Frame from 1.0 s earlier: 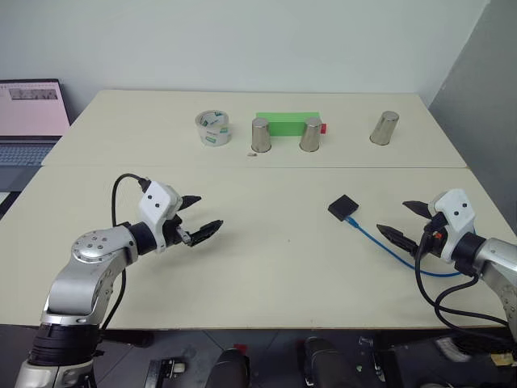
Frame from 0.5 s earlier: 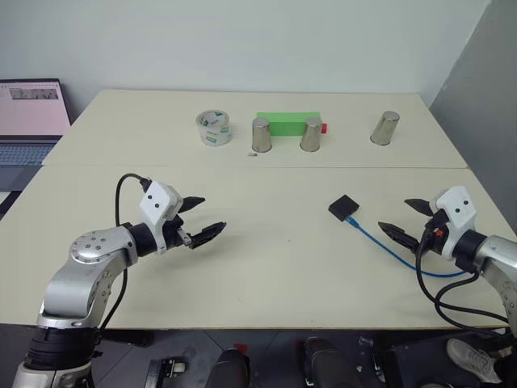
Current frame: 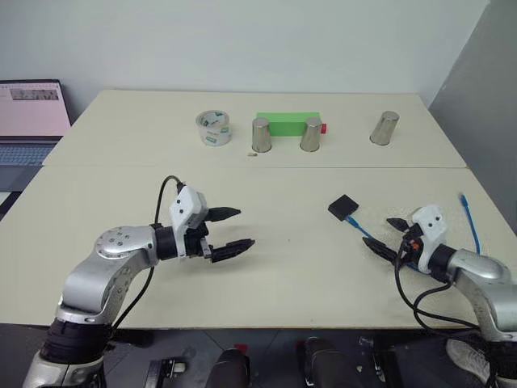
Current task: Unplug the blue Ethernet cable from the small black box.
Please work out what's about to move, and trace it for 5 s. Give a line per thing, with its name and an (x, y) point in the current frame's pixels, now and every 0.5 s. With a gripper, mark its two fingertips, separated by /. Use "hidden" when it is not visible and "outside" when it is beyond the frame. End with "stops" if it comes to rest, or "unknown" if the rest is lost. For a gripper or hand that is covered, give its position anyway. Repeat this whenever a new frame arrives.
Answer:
small black box: (343, 208) (343, 208) (321, 207) (292, 215) (272, 220) (265, 224) (265, 232) (272, 231) (272, 231) (271, 233) (264, 236)
blue Ethernet cable: (430, 273) (430, 273) (419, 258) (397, 245) (374, 240) (369, 239) (372, 242) (375, 250) (374, 256) (376, 258) (384, 262)
left gripper: (242, 212)/(255, 241) (255, 212)/(268, 242) (256, 211)/(269, 233) (261, 215)/(272, 229) (272, 219)/(279, 229) (274, 226)/(278, 231) (274, 233)/(277, 239) (280, 233)/(281, 239) (280, 234)/(282, 240) (279, 236)/(280, 242) (272, 238)/(273, 245)
right gripper: (386, 219)/(362, 238) (363, 217)/(347, 230) (339, 214)/(332, 221) (311, 216)/(310, 221) (292, 219)/(292, 225) (289, 220)/(290, 231) (294, 216)/(294, 248) (289, 223)/(283, 247) (287, 229)/(283, 244) (289, 235)/(287, 243) (298, 236)/(297, 243)

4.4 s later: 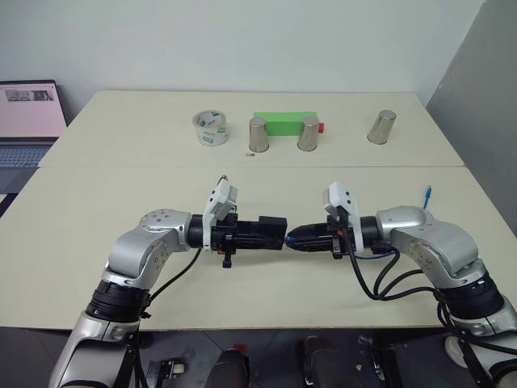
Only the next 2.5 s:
small black box: (272, 233) (266, 236) (259, 239) (246, 233) (222, 212) (199, 191)
blue Ethernet cable: (374, 257) (382, 261) (390, 266) (397, 261) (406, 256) (414, 251)
left gripper: (280, 235)/(282, 242) (273, 238)/(274, 245) (266, 241)/(266, 248) (253, 233)/(253, 240) (228, 209)/(231, 215) (203, 185)/(208, 190)
right gripper: (287, 235)/(285, 243) (297, 236)/(295, 243) (306, 237)/(305, 243) (310, 220)/(307, 229) (306, 205)/(299, 223) (302, 190)/(292, 217)

